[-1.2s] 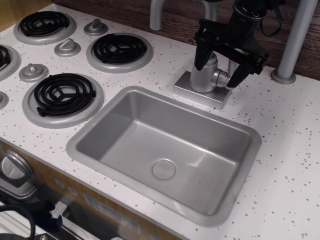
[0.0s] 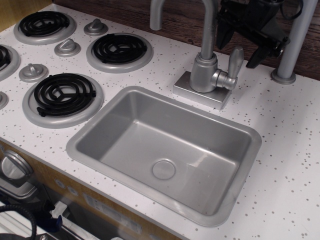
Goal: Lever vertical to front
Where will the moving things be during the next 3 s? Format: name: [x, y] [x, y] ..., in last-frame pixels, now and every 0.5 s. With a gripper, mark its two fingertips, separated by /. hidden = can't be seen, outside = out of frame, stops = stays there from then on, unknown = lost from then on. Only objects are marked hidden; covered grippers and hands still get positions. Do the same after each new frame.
silver faucet lever: [234, 69] [234, 69] [233, 70] [229, 77] [225, 84] [223, 90] [222, 94]
black robot gripper: [219, 49]/[249, 67] [227, 46]/[253, 65] [229, 51]/[246, 63] [222, 69]/[235, 77] [217, 82]/[230, 90] [214, 93]/[227, 100] [212, 99]/[226, 106]

